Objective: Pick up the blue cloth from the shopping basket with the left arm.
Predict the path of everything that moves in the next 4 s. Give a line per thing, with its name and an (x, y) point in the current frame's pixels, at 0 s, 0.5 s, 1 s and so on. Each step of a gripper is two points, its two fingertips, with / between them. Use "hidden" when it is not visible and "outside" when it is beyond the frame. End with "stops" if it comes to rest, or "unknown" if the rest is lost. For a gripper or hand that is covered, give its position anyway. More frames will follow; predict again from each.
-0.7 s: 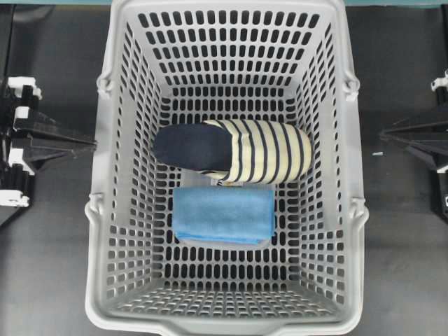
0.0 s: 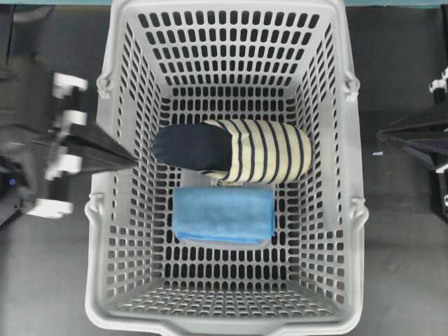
blue cloth: (223, 215) (223, 215) (223, 215) (223, 215) (223, 215) (224, 211) (228, 191) stops
robot's left gripper: (153, 155)/(152, 161) (228, 188)/(228, 194) (251, 182)/(247, 238) (243, 198)/(239, 247) (243, 214)/(243, 233) (251, 206)/(251, 219) (246, 185)/(246, 200) (244, 185)/(244, 199) (242, 185)/(243, 200)

